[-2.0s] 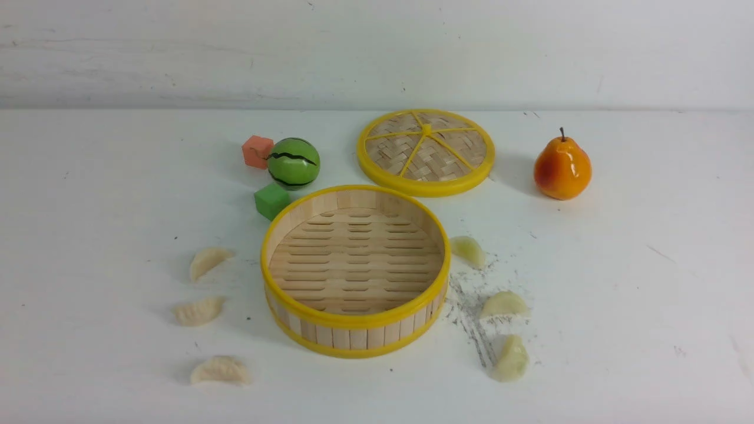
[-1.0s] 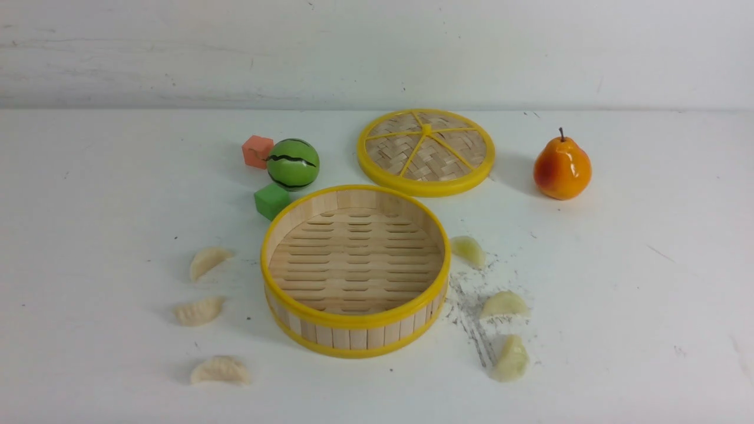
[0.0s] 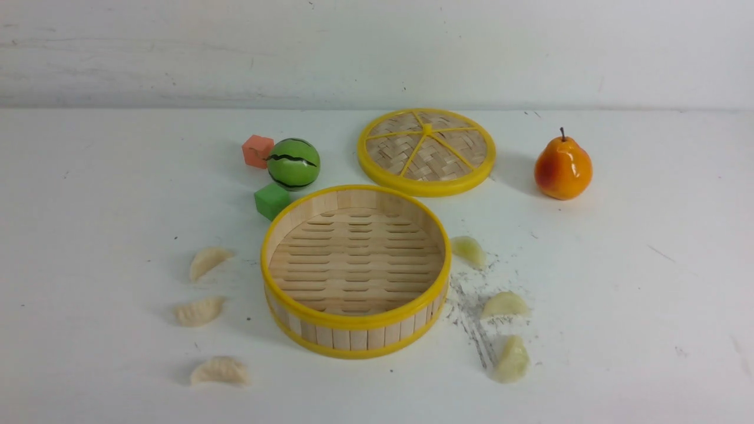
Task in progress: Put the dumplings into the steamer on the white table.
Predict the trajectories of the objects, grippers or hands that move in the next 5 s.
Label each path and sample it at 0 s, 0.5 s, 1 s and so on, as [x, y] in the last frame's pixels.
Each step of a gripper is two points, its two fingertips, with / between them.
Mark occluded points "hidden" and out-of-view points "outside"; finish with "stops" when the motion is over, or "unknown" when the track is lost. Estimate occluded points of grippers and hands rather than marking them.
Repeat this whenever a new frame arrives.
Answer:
white dumpling: [210, 261] [210, 261] [210, 261] [209, 262] [209, 263] [207, 190] [313, 232] [318, 239] stops
white dumpling: [199, 312] [199, 312] [199, 312] [199, 312] [199, 312] [199, 312] [199, 312] [199, 312] [199, 312] [202, 300] [230, 241]
robot's left gripper: outside outside [71, 266]/[71, 266] [182, 244]/[200, 248] [207, 253]/[233, 269] [206, 188]/[222, 190] [314, 221]/[328, 222] [282, 212]/[318, 218] [195, 274]/[225, 282] [183, 300]/[215, 315] [187, 296]/[206, 300]
robot's right gripper: outside outside [744, 342]/[745, 342] [622, 375]/[623, 374] [612, 372]/[614, 371] [609, 365]/[612, 363] [608, 362]/[612, 360] [607, 363]/[612, 360] [607, 371]/[613, 368] stops

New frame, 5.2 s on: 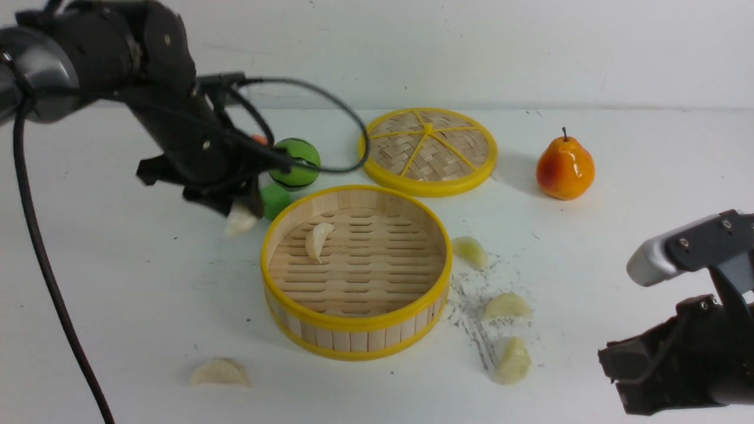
white dumpling: [242, 217] [365, 221] [365, 244] stops
white dumpling: [220, 372] [220, 372] [220, 372] [220, 372] [220, 372] [218, 372] [219, 377] [221, 384] [216, 381] [260, 316] [385, 230]
robot's left gripper: [236, 219]/[255, 218] [366, 222]/[383, 220] [351, 237]/[385, 234] [255, 188]/[292, 196] [222, 337]/[245, 361] [217, 341]/[239, 362] [227, 359]/[236, 370] [228, 362]/[233, 363] [205, 374]/[232, 382] [263, 278]/[281, 281] [390, 212]/[405, 217]
robot's right gripper: [603, 362]/[611, 357] [589, 378]/[598, 374] [588, 378]/[598, 373] [588, 381]/[599, 376] [587, 385]/[598, 380] [586, 386]/[599, 380] [583, 387]/[596, 381] [582, 387]/[596, 381] [582, 388]/[596, 381] [579, 384]/[595, 377] [577, 380]/[593, 374]

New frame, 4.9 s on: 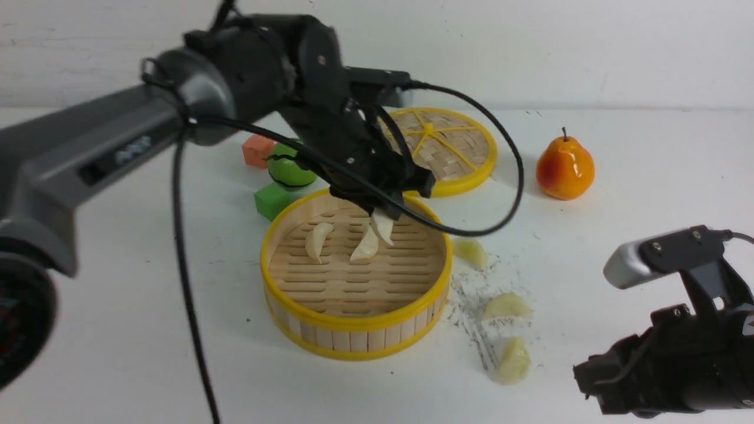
white dumpling: [383, 224] [396, 253] [405, 246] stops
pale green dumpling: [511, 359] [511, 359] [511, 359] [513, 366] [516, 375] [500, 356] [381, 279] [351, 271] [344, 280] [336, 289] [335, 291]
robot's left gripper: [382, 204]/[398, 208] [396, 232]/[415, 242] [376, 128]/[401, 136] outside outside outside outside stops
robot's right gripper: [577, 378]/[593, 372] [577, 382]/[593, 374] [567, 382]/[599, 372] [497, 338]/[533, 336] [497, 349]/[512, 350] [492, 345]/[506, 341] [354, 232]/[369, 227] [316, 272]/[332, 267] [406, 167]/[450, 146] [469, 232]/[495, 221] [467, 262]/[481, 256]

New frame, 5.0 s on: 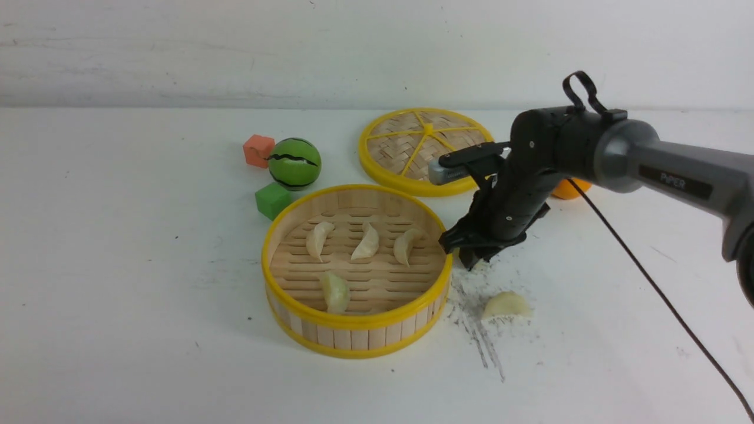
pale green dumpling: [471, 253] [420, 271] [370, 289] stops
pale green dumpling: [505, 305] [505, 305] [505, 305] [505, 305] [505, 305] [508, 309] hidden [411, 284] [403, 285] stops
robot's right gripper: [464, 263]/[481, 256] [461, 195]/[477, 192] [362, 300]/[380, 297] [354, 275]/[396, 266] [507, 264]/[535, 237] [498, 320]/[511, 299] [488, 237]/[501, 225] [399, 286]/[415, 277] [389, 266]/[424, 252] [527, 29]/[547, 19] [708, 214]/[708, 214]

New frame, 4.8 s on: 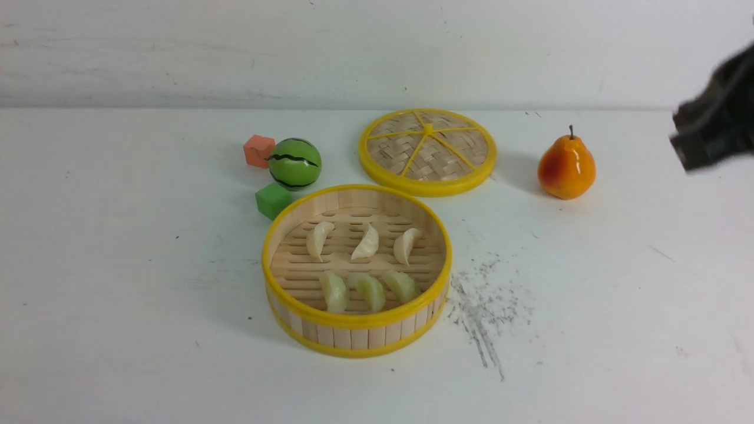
robot's right gripper: [681, 109]/[681, 109] [716, 393]/[717, 392] outside outside outside outside stops

